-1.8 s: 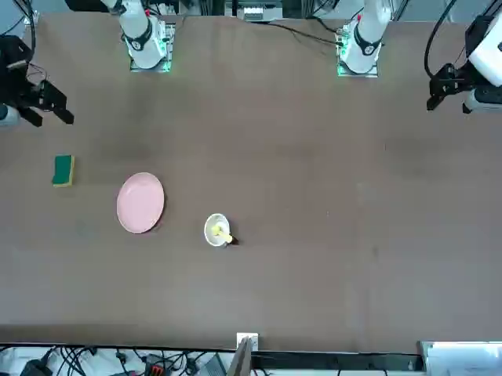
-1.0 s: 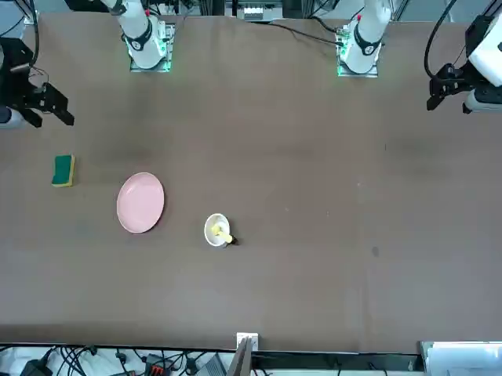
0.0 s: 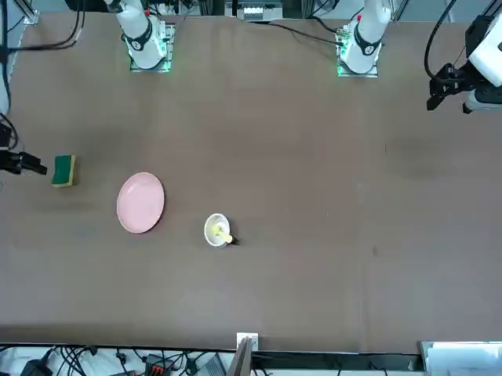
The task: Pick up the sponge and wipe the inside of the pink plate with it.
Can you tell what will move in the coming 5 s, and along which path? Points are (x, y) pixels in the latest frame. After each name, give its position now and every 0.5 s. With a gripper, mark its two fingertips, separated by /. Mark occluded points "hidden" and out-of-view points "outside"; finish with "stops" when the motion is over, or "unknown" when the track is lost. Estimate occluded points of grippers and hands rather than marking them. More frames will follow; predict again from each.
green and yellow sponge: (64, 171) (64, 171) (64, 171) (63, 171) (62, 170) (60, 172) (57, 177) (76, 190) (115, 202) (132, 208) (141, 209)
left gripper: (45, 172)/(19, 172) (56, 169)/(32, 171) (64, 170)/(42, 171) (70, 171)/(49, 171) (72, 170)/(51, 170) (70, 172)/(55, 171) (66, 178)/(56, 177) (86, 191)/(77, 190) (123, 203)/(115, 201) (140, 210)/(131, 207) (149, 211)/(141, 209)

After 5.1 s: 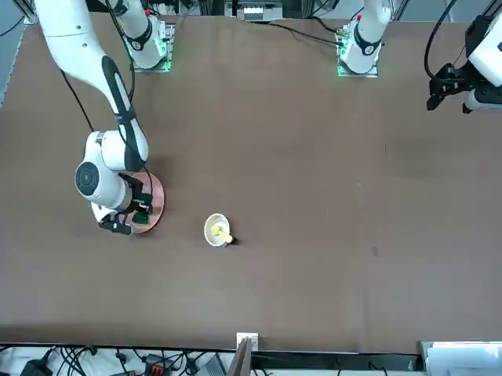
green and yellow sponge: (144, 209) (145, 198) (144, 190) (133, 193) (128, 200) (135, 211) (151, 211) (152, 201) (151, 193) (145, 190) (138, 191)
left gripper: (151, 211)/(143, 208) (153, 200)/(144, 197) (152, 191)/(144, 189) (141, 195)/(133, 192) (136, 201)/(127, 199) (143, 213)/(134, 210) (159, 214)/(151, 211) (160, 204)/(151, 200) (159, 195)/(150, 192) (152, 192)/(144, 189) (146, 193)/(137, 190)

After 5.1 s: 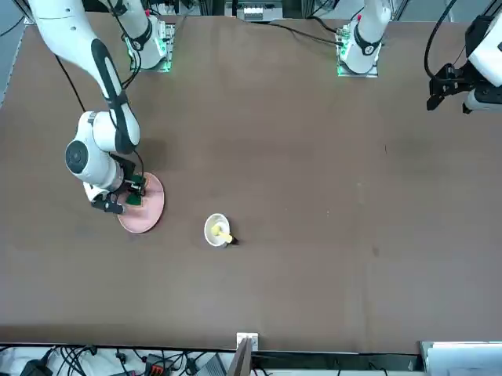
green and yellow sponge: (136, 191) (134, 196) (133, 204) (141, 209) (151, 209) (151, 200) (144, 196) (139, 197) (136, 203) (137, 213) (146, 212)
left gripper: (144, 193)/(136, 190) (143, 198)/(133, 195) (142, 206)/(133, 203) (150, 212)/(140, 208) (158, 212)/(150, 208) (160, 203)/(151, 199) (151, 200)/(143, 196) (145, 201)/(137, 197) (143, 207)/(135, 203) (144, 217)/(136, 213) (152, 216)/(144, 212)

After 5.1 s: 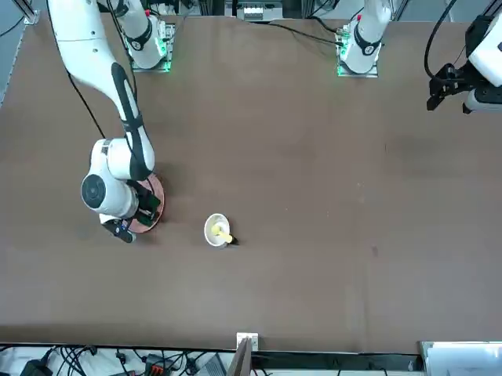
green and yellow sponge: (148, 211) (138, 197) (118, 193) (91, 189) (72, 186) (66, 186) (68, 186) stops
left gripper: (155, 216)/(147, 211) (145, 201)/(136, 197) (126, 197)/(118, 193) (101, 191)/(91, 189) (82, 187)/(72, 186) (76, 186)/(66, 185) (77, 187)/(62, 186) (78, 193)/(57, 192) (76, 205)/(52, 206) (73, 211)/(47, 215) (64, 188)/(35, 192)

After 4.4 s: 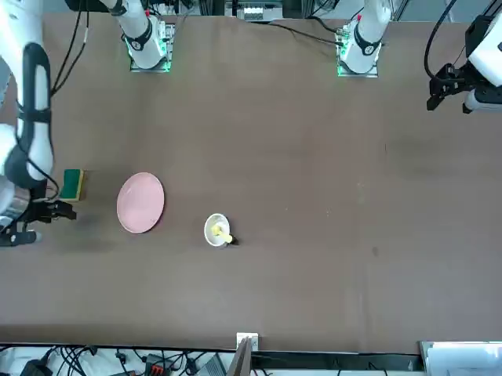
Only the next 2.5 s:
left gripper: (75, 217)/(49, 220) (66, 194)/(38, 198) (57, 171)/(27, 176) (50, 143)/(17, 148) (55, 117)/(21, 116) (57, 104)/(24, 101)

